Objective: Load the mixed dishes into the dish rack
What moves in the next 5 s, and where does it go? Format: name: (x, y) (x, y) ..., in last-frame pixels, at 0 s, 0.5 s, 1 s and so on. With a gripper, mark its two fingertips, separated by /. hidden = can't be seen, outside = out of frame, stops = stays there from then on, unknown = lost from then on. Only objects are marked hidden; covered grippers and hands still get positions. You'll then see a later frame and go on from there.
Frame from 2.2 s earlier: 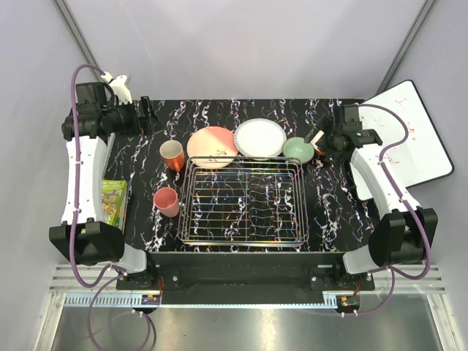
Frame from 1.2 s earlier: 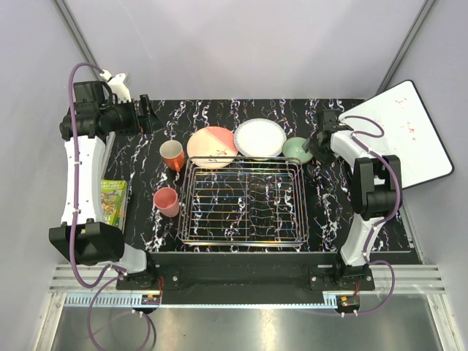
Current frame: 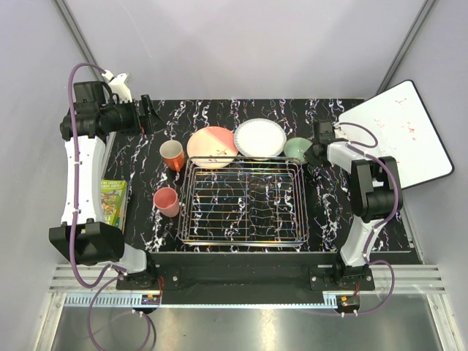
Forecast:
green bowl: (298, 150) (292, 125) hidden hidden (282, 178) (284, 184) stops
robot's left gripper: (144, 127)/(166, 125) (146, 130)/(167, 128) (146, 129)/(167, 128) (146, 129)/(167, 127) (146, 129)/(167, 128) (147, 131)/(168, 130) (147, 131)/(168, 130) (146, 130)/(167, 130) (145, 134)/(167, 134) (146, 138)/(168, 138) (147, 141)/(168, 141)
robot's right gripper: (308, 161)/(309, 161) (305, 133)/(306, 134) (306, 146)/(307, 146) (310, 161)/(310, 161) (306, 173)/(307, 173) (292, 180)/(304, 179) (294, 144)/(319, 154) (330, 152)/(346, 170) (322, 145)/(334, 161) (326, 151)/(337, 166) (327, 150)/(338, 166)

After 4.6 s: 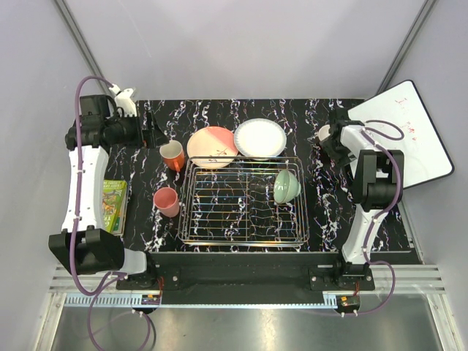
orange bowl with white inside: (332, 138) (332, 138) (333, 137) (329, 142) (317, 140) (307, 158) (293, 186) (284, 204) (281, 187) (272, 175) (264, 196)
robot's left gripper: (147, 140)/(168, 140) (147, 141)/(168, 141) (148, 143)/(169, 143) (148, 143)/(169, 143) (148, 143)/(169, 144) (149, 144)/(170, 145) (149, 144)/(170, 145) (149, 144)/(170, 145) (151, 145)/(171, 145) (151, 145)/(171, 146) (159, 145)/(179, 148)
robot's right gripper: (327, 152)/(339, 167) (326, 147)/(337, 163) (329, 144)/(339, 160) (336, 153)/(339, 158) (337, 154)/(337, 154) (322, 147)/(322, 147) (316, 182)/(316, 182) (306, 203)/(306, 203) (295, 185)/(295, 185) (299, 162)/(299, 162) (281, 195)/(281, 195)

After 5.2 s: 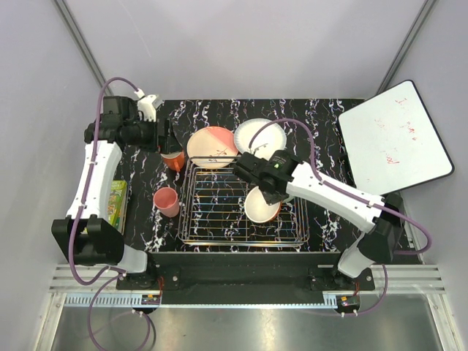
orange bowl with white inside: (263, 205) (267, 216) (267, 216) (267, 216) (267, 216) (267, 216) (267, 216) (267, 216) (267, 213) (275, 193) (293, 174)
robot's left gripper: (162, 145)/(182, 148) (182, 140)/(202, 150) (193, 143)/(212, 159) (233, 170)/(247, 194) (261, 198)/(274, 221) (273, 200)/(286, 221) (280, 208)/(289, 223) (283, 218)/(287, 225) (278, 226)/(280, 230) (285, 210)/(285, 210) (314, 188)/(315, 188)
robot's right gripper: (281, 197)/(281, 197) (284, 214)/(291, 211) (281, 203)/(300, 198) (329, 147)/(353, 155) (339, 152)/(361, 164) (343, 153)/(364, 166) (339, 155)/(358, 168) (335, 155)/(352, 168) (333, 154)/(351, 167) (332, 159)/(348, 171) (332, 159)/(348, 170)

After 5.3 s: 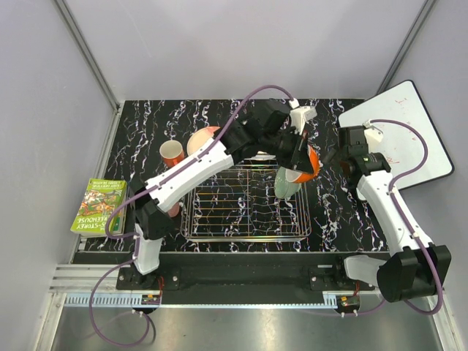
orange bowl with white inside: (302, 164) (296, 191) (299, 209) (302, 214) (296, 216) (294, 218) (292, 216) stops
robot's left gripper: (313, 172)/(314, 172) (307, 190)/(307, 190) (312, 206)/(312, 206) (315, 205)/(315, 205) (304, 210)/(304, 210) (304, 209)/(308, 206) (299, 207)/(305, 202) (288, 209)/(307, 195) (278, 151)/(296, 150) (191, 120)/(215, 134) (163, 127)/(188, 140)
robot's right gripper: (331, 160)/(347, 171) (328, 164)/(343, 174) (324, 164)/(339, 174) (325, 163)/(341, 173) (327, 161)/(343, 171) (326, 162)/(342, 172) (326, 162)/(343, 172) (325, 161)/(344, 173) (320, 151)/(337, 163) (288, 115)/(300, 126) (281, 131)/(291, 140)

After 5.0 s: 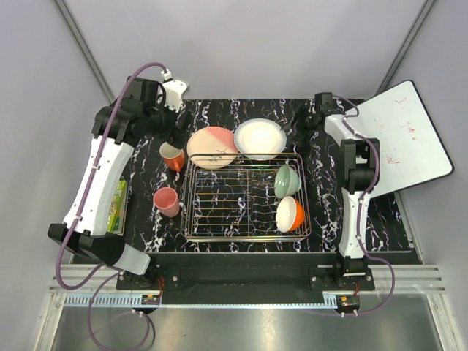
white plate: (260, 139) (260, 139) (260, 139) (265, 131) (275, 116) (267, 145) (269, 151) (275, 152) (274, 154) stops
robot's left gripper: (163, 126)/(188, 139) (170, 133)/(194, 144) (174, 142)/(196, 153) (174, 152)/(196, 162) (172, 152)/(194, 162) (172, 149)/(194, 159) (176, 151)/(197, 160) stops
robot's right gripper: (282, 130)/(292, 139) (277, 139)/(285, 147) (274, 142)/(279, 148) (275, 141)/(275, 141) (293, 121)/(293, 121) (283, 136)/(283, 136) (293, 135)/(293, 135) (287, 139)/(287, 139) (284, 143)/(284, 143) (282, 143)/(282, 143) (279, 140)/(279, 140)

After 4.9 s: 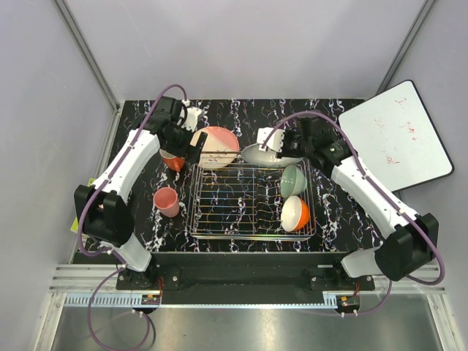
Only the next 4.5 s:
green bowl: (293, 181) (293, 181) (293, 181) (293, 182) (293, 187) (292, 196) (290, 193) (288, 186) (286, 178) (288, 181)
orange bowl with white inside: (295, 214) (295, 214) (295, 214) (295, 214) (295, 221) (293, 231) (292, 228) (291, 219) (288, 210) (288, 213)
white plate: (272, 155) (268, 153) (270, 151) (272, 150) (271, 155) (270, 163) (262, 162) (256, 155) (256, 149) (260, 152)
wire dish rack: (252, 196) (252, 196) (252, 196) (252, 196) (251, 201) (249, 209) (248, 209) (246, 203) (244, 192) (244, 195)
robot's left gripper: (177, 152)/(198, 161) (176, 153)/(198, 163) (176, 156)/(198, 166) (176, 156)/(197, 166) (176, 157)/(197, 167) (176, 157)/(197, 167) (177, 159)/(198, 168) (182, 159)/(203, 168) (185, 156)/(205, 164) (185, 156)/(205, 164)
robot's right gripper: (281, 141)/(281, 141) (276, 138)/(276, 138) (280, 137)/(280, 137) (281, 136)/(281, 136) (284, 145)/(284, 145) (283, 152)/(283, 152) (277, 154)/(277, 154) (267, 142)/(267, 142) (273, 141)/(273, 141) (276, 143)/(276, 143)

